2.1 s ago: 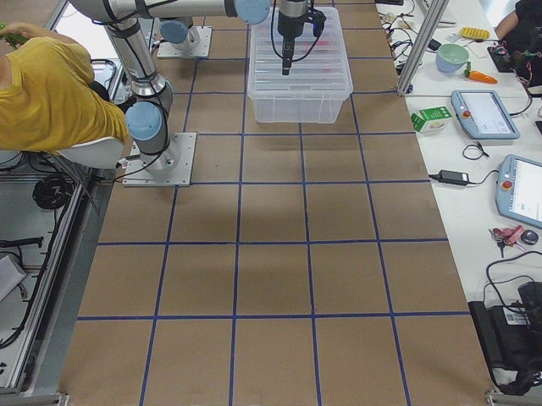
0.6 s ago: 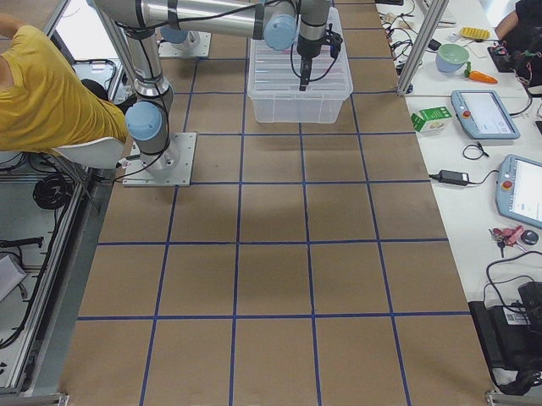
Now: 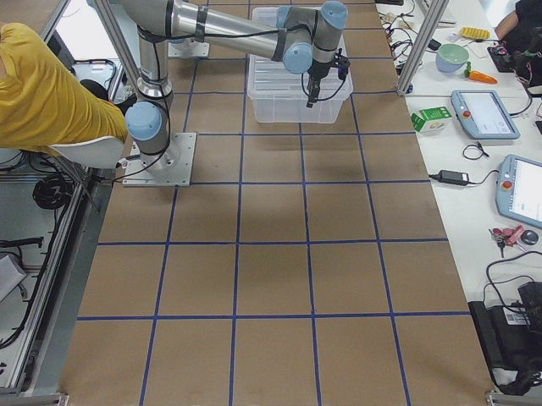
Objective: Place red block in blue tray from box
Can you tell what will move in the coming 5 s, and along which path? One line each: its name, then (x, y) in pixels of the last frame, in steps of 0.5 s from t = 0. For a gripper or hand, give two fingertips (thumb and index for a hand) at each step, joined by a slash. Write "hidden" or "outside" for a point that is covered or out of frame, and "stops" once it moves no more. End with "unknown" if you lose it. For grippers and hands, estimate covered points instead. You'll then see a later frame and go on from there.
clear plastic box lid: (299, 51) (299, 52) (300, 53) (300, 62) (301, 70) (301, 75) (301, 79) stops
human hand: outside outside outside outside outside outside (24, 25)/(19, 18) outside (99, 63)/(108, 59) outside outside
robot's left gripper: outside outside outside outside outside outside outside outside (287, 2)/(287, 13) (287, 15)/(286, 26) (287, 21)/(287, 32)
robot's right gripper: (310, 89)/(309, 106) (311, 93)/(311, 109) (312, 96)/(313, 112) (315, 107)/(316, 124) (316, 114)/(317, 132) (316, 123)/(318, 141) (316, 127)/(318, 145) (316, 125)/(319, 143) (310, 102)/(311, 120) (299, 78)/(299, 97) (295, 69)/(297, 87)

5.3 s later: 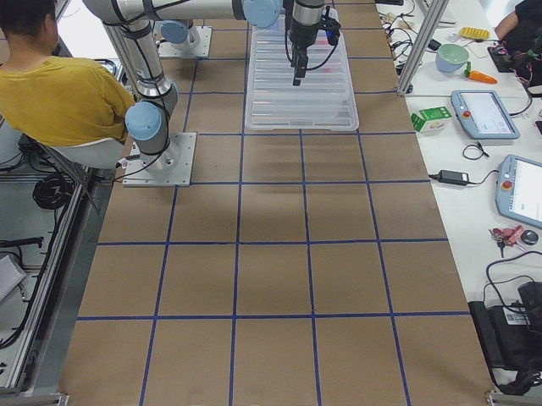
robot's left gripper: (287, 25)/(286, 35) (286, 32)/(286, 42) (284, 36)/(284, 46) (283, 40)/(283, 50) (282, 43)/(282, 53) (283, 45)/(282, 53) (285, 45)/(285, 48) (289, 34)/(289, 38) (291, 10)/(292, 13) outside outside
robot's right gripper: (295, 68)/(296, 85) (294, 66)/(296, 82) (292, 63)/(294, 80) (292, 63)/(293, 80) (292, 63)/(293, 80) (292, 63)/(293, 80) (291, 63)/(293, 80) (291, 63)/(293, 81) (291, 63)/(293, 80) (292, 65)/(293, 82) (294, 89)/(292, 108)

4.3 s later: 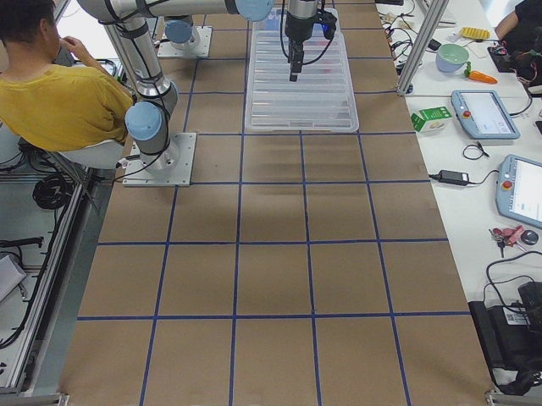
clear plastic box lid: (301, 80) (301, 80) (301, 80) (301, 80) (301, 80) (301, 80) (301, 78) (300, 72) (300, 63) (300, 55) (299, 51)
robot's left gripper: outside outside outside (293, 10)/(293, 13) (292, 15)/(291, 19) (295, 1)/(294, 8) outside outside outside outside outside
robot's right gripper: (291, 64)/(293, 81) (294, 74)/(294, 92) (295, 106)/(292, 125) (295, 124)/(293, 143) (293, 135)/(292, 154) (289, 135)/(288, 154) (290, 133)/(289, 151) (291, 125)/(290, 143) (292, 114)/(290, 131) (291, 105)/(288, 121) (290, 100)/(287, 116)

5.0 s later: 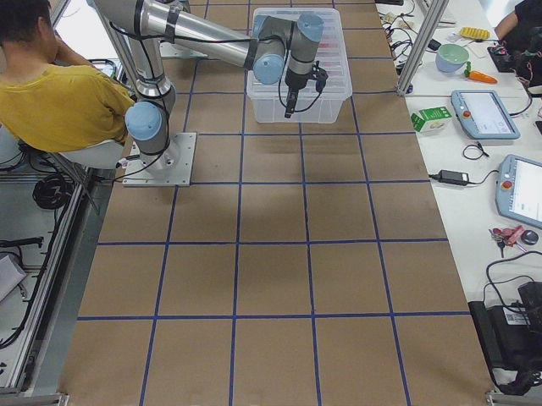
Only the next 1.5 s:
robot's right gripper: (290, 100)/(287, 116) (297, 93)/(295, 109) (302, 63)/(300, 80) (293, 52)/(292, 68)

